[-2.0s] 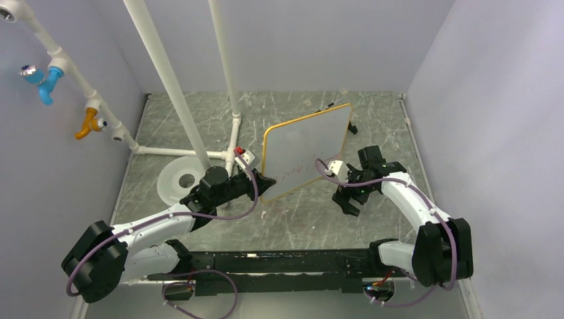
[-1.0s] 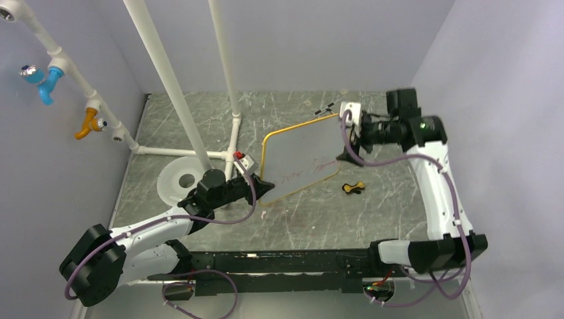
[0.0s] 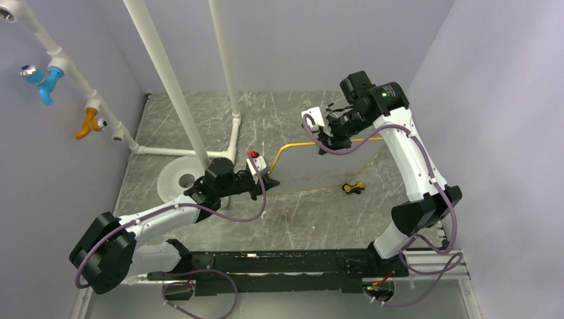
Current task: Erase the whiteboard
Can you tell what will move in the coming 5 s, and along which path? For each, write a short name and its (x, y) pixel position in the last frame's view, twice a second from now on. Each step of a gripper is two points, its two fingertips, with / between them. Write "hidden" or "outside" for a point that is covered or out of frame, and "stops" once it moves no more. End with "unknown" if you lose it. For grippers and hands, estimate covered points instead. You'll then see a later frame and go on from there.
yellow-framed whiteboard: (322, 165) (322, 165) (322, 165) (318, 164) (307, 160) (301, 152) (300, 152) (300, 152) stops
yellow and black eraser: (353, 188) (353, 188) (353, 188) (353, 188) (353, 188) (353, 188) (353, 188) (353, 187) (351, 187) (315, 184) (290, 187)
robot's left gripper: (278, 181)/(279, 182) (279, 165)/(285, 182) (288, 164)/(289, 168) (282, 165)/(282, 166) (273, 165)/(274, 165) (268, 158)/(269, 159) (268, 161)/(268, 161) (267, 162)/(268, 162) stops
robot's right gripper: (319, 151)/(319, 150) (319, 153)/(318, 152) (318, 155)/(318, 153) (318, 129)/(320, 101) (340, 179)/(348, 151) (351, 206)/(351, 182) (353, 198)/(351, 178) (352, 192)/(351, 181) (349, 190)/(349, 189) (312, 186)/(312, 185) (284, 187)/(284, 186)

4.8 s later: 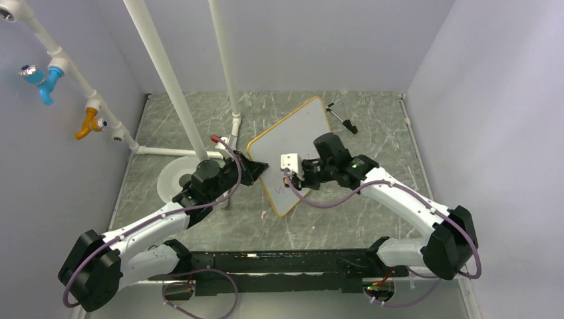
yellow and black eraser: (292, 182) (287, 191) (283, 199) (282, 199) (283, 200) (283, 203) (283, 201) (287, 203) (283, 191) (284, 197) (282, 189)
robot's right gripper: (292, 183)/(292, 182) (281, 201)/(281, 200) (288, 193)/(288, 192) (283, 188)/(284, 187) (278, 198)/(278, 197) (279, 183)/(279, 182) (292, 202)/(292, 201) (284, 189)/(284, 188) (288, 196)/(288, 195) (285, 196)/(285, 195) (285, 186)/(285, 186)

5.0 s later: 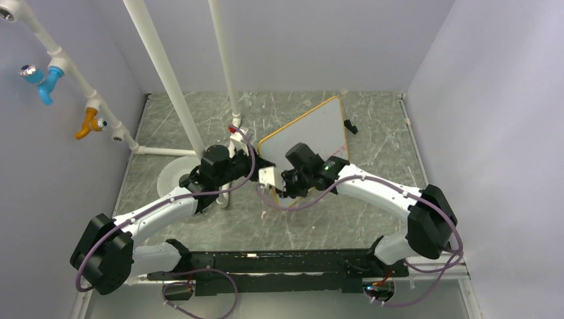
yellow and black eraser: (282, 189) (282, 185) (281, 181) (282, 188) (282, 184) (288, 193) (290, 181) (291, 176) (294, 186) (298, 173) (295, 187)
robot's right gripper: (286, 192)/(286, 191) (287, 197)/(287, 196) (285, 182)/(285, 181) (291, 201)/(291, 200) (285, 184)/(285, 184) (291, 196)/(291, 195) (290, 183)/(290, 182) (294, 184)/(294, 183) (294, 181)/(294, 180) (296, 179)/(296, 178) (295, 185)/(295, 184)

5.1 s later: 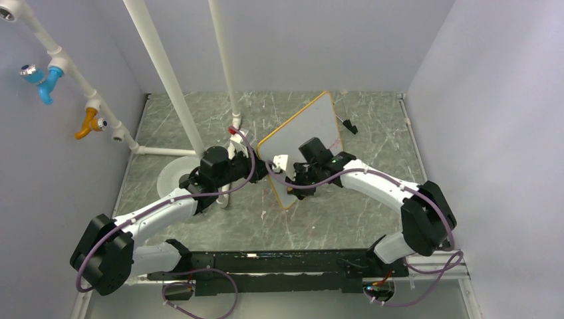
yellow-framed whiteboard: (302, 149) (302, 150) (306, 152) (302, 150) (302, 151) (301, 152) (301, 152) (302, 152) (304, 155) (308, 157) (310, 159)
yellow and black eraser: (294, 189) (301, 167) (295, 195) (301, 173) (301, 167) (303, 166) (304, 163) (306, 166) (305, 178) (310, 181) (316, 173)
robot's right gripper: (294, 191)/(295, 190) (300, 169)/(300, 168) (298, 199)/(298, 198) (303, 174)/(303, 173) (301, 181)/(301, 180) (303, 172)/(303, 171) (304, 181)/(304, 180) (305, 172)/(305, 171) (306, 175)/(306, 174) (311, 173)/(311, 172) (315, 174)/(315, 173)

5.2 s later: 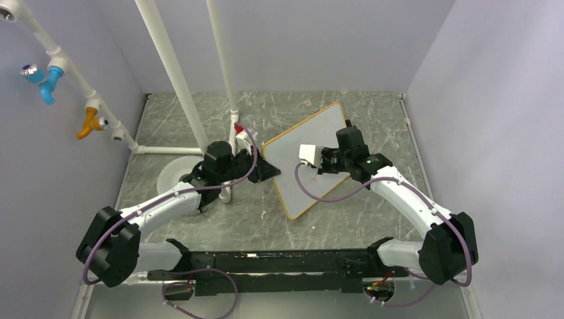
yellow and black eraser: (320, 166) (318, 194) (316, 177) (318, 176) (321, 175) (319, 174) (319, 177) (321, 180) (322, 173) (322, 166) (324, 188)
robot's right gripper: (316, 161)/(316, 160) (317, 193)/(317, 192) (312, 175)/(312, 174) (314, 184)/(314, 183) (317, 172)/(317, 171) (320, 186)/(320, 185) (320, 183)/(320, 182) (320, 178)/(320, 178) (323, 190)/(323, 190) (322, 167)/(322, 166) (324, 193)/(324, 192)

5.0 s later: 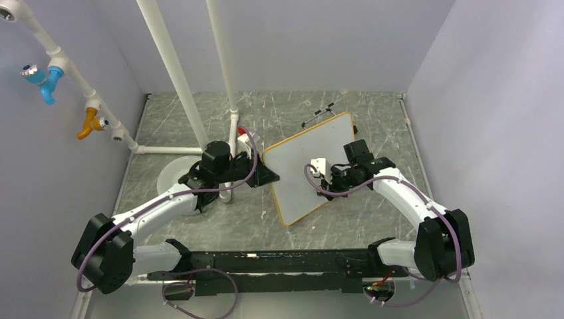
yellow and black eraser: (324, 189) (324, 177) (325, 188) (327, 181) (327, 178) (328, 176) (327, 178) (329, 189) (332, 181) (335, 171) (337, 161)
robot's right gripper: (324, 193)/(324, 192) (322, 175)/(322, 174) (325, 192)/(325, 191) (324, 173)/(325, 173) (325, 188)/(325, 188) (327, 179)/(327, 178) (327, 181)/(327, 180) (328, 189)/(328, 188) (330, 170)/(330, 169) (318, 177)/(318, 177) (337, 163)/(337, 163)

